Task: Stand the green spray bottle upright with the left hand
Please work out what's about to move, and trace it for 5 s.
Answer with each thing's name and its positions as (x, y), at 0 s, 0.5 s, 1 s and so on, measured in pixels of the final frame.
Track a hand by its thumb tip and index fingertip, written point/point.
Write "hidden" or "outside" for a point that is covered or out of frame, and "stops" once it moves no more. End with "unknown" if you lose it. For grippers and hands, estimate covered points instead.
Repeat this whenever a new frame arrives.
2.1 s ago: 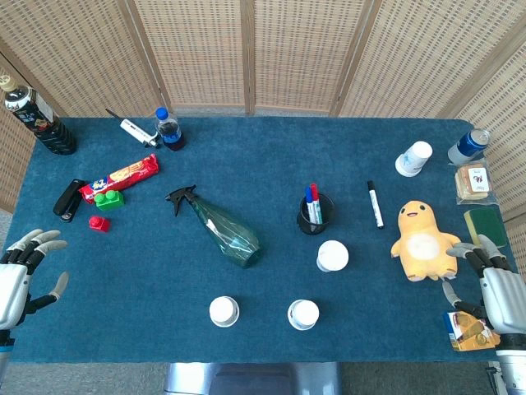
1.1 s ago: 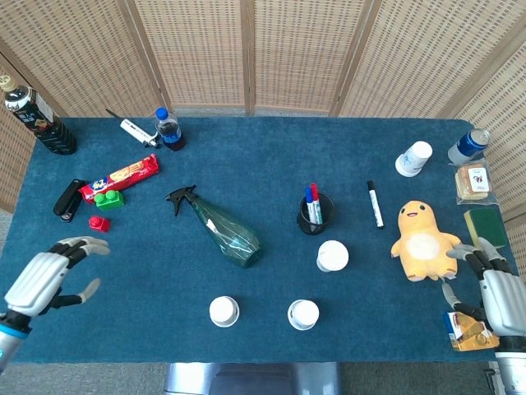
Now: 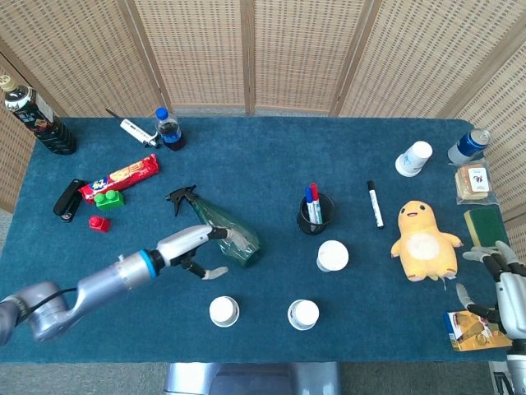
green spray bottle: (222, 229) (223, 227) (227, 215) (228, 220) (234, 240) (234, 240) (234, 238) (234, 239) (234, 239) (233, 239) (227, 239)
left robot hand: (227, 269)/(245, 249) (253, 266)/(270, 250) (239, 276)/(256, 261) (199, 283)/(217, 267) (165, 264)/(182, 245) (154, 238)/(166, 209) (174, 235)/(187, 197) (211, 241)/(229, 203) (247, 243)/(254, 211) (257, 247)/(264, 216) (252, 250)/(259, 225)
right robot hand: (459, 285)/(464, 255) (468, 289)/(474, 259) (467, 288)/(473, 258) (463, 287)/(469, 257) (461, 286)/(466, 256) (459, 287)/(463, 256) (459, 288)/(463, 258) (465, 290)/(471, 260) (475, 292)/(481, 262) (483, 293)/(490, 264) (491, 294)/(501, 264)

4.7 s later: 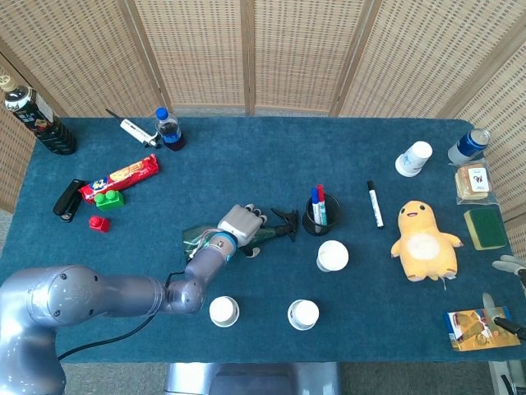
green spray bottle: (233, 239) (223, 239) (216, 230) (209, 212) (184, 205) (179, 207) (188, 215) (191, 221) (191, 225) (190, 228) (187, 231)
left robot hand: (259, 250)/(265, 220) (247, 249)/(254, 228) (244, 238)/(248, 216) (224, 211)/(224, 188) (185, 206)/(186, 182) (176, 211)/(177, 186) (185, 220)/(183, 195) (187, 226)/(185, 201) (187, 231)/(184, 206) (183, 235)/(182, 207) (172, 236)/(179, 200)
right robot hand: (485, 294)/(493, 264) (496, 295)/(505, 264) (490, 291)/(500, 261) (470, 285)/(477, 253) (459, 281)/(465, 250) (457, 280)/(463, 249) (460, 281)/(466, 249) (461, 281)/(468, 249) stops

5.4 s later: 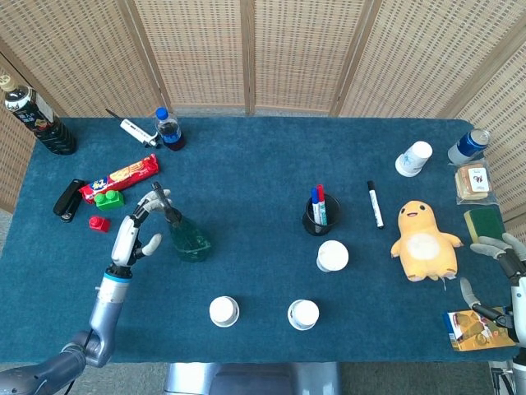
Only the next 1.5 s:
left robot hand: (159, 235)/(170, 202) (130, 240)/(145, 206) (77, 268)/(72, 231) (38, 288)/(26, 252)
right robot hand: (463, 278)/(471, 246) (462, 276)/(468, 244) (445, 271)/(445, 239) (441, 270)/(440, 239)

